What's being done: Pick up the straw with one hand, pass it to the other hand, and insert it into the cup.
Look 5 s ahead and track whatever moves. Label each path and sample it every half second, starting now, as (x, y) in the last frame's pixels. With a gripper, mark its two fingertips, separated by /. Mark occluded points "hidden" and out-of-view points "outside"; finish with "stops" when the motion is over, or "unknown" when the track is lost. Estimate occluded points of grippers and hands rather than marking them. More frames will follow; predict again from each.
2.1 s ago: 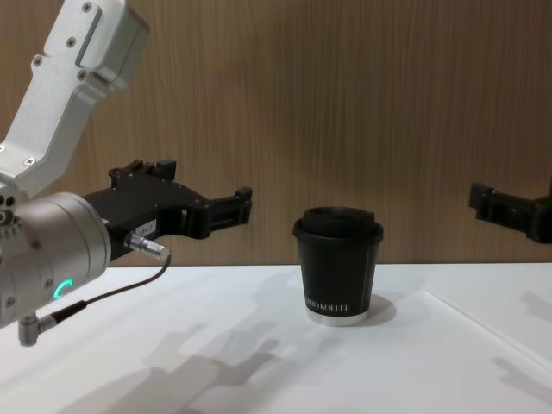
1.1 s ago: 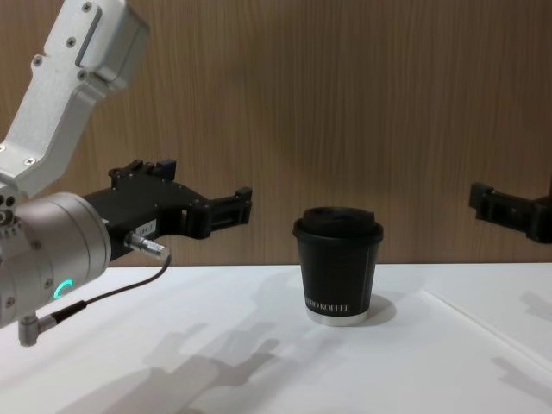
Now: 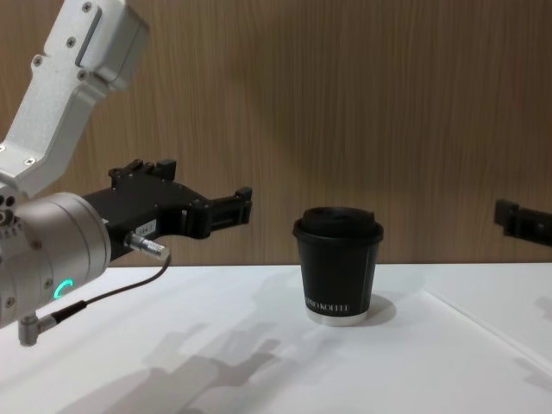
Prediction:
white straw: (490, 329) (490, 329) (490, 329) (490, 329) (490, 329) (490, 329) (489, 330) (487, 331) (486, 330) (494, 310) (501, 254)
right gripper: (500, 216)/(550, 198) (512, 257)/(550, 239) (520, 303)/(550, 285) (521, 337)/(550, 317) (522, 367)/(550, 345) (517, 374)/(550, 352) (519, 374)/(550, 355) (532, 370)/(550, 358) (545, 366)/(550, 359) (550, 363)/(550, 359) outside

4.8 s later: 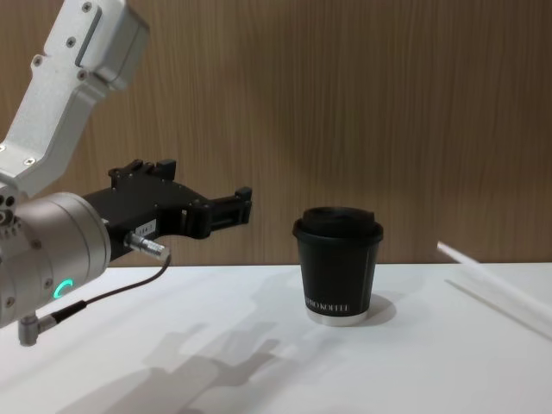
white straw: (506, 284) (493, 209) (471, 134) (442, 58) (487, 21) (511, 12) (515, 13) stops
left gripper: (247, 205)/(170, 175) (247, 205)/(170, 175) (247, 205)/(170, 175) (247, 205)/(170, 175) (249, 202)/(172, 171) (266, 159)/(190, 136) outside outside outside outside outside
right gripper: outside outside outside (529, 104)/(536, 98) (521, 39)/(529, 34) (519, 17)/(527, 12) (519, 13)/(527, 8) stops

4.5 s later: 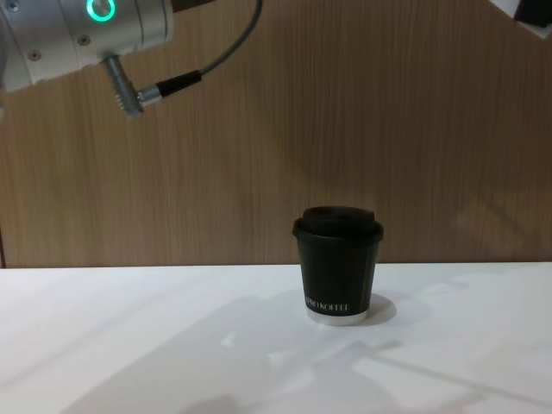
white straw: (519, 14) (518, 13) (517, 13) (516, 13) (515, 13) (510, 12) (455, 14) (395, 28) (347, 56) (296, 88) (289, 89)
right gripper: (519, 9)/(527, 4) (519, 9)/(527, 4) (519, 9)/(527, 4) (519, 9)/(527, 4) (519, 9)/(526, 4) (515, 9)/(527, 5) (506, 10)/(539, 16) (501, 13)/(547, 26) stops

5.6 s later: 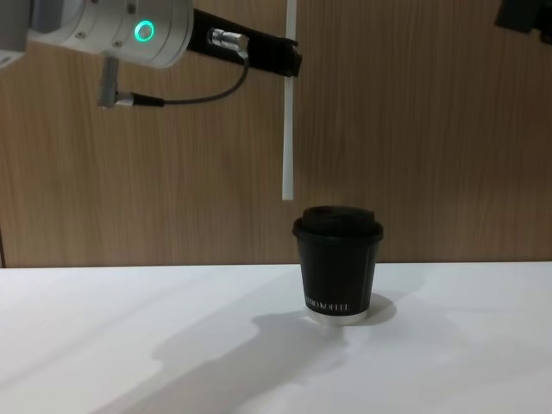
white straw: (289, 92) (299, 98) (308, 96) (314, 98) (320, 101) (324, 106) (326, 110) (327, 132) (328, 178) (328, 206) (328, 206)
left gripper: (296, 65)/(291, 55) (306, 75)/(301, 66) (315, 73)/(310, 66) (321, 77)/(316, 69) (327, 81)/(322, 73) (331, 87)/(325, 80) (333, 92)/(328, 85) (341, 97)/(328, 89) (353, 101)/(323, 90) (357, 97)/(312, 85) (350, 81)/(291, 67)
right gripper: (501, 15)/(547, 28) (501, 15)/(547, 28) (501, 15)/(547, 28) (501, 15)/(547, 28) (501, 15)/(547, 28) (501, 15)/(547, 28) (501, 15)/(547, 28) (500, 12)/(545, 23) (498, 4)/(540, 12) (486, 1)/(532, 8) (458, 5)/(517, 16)

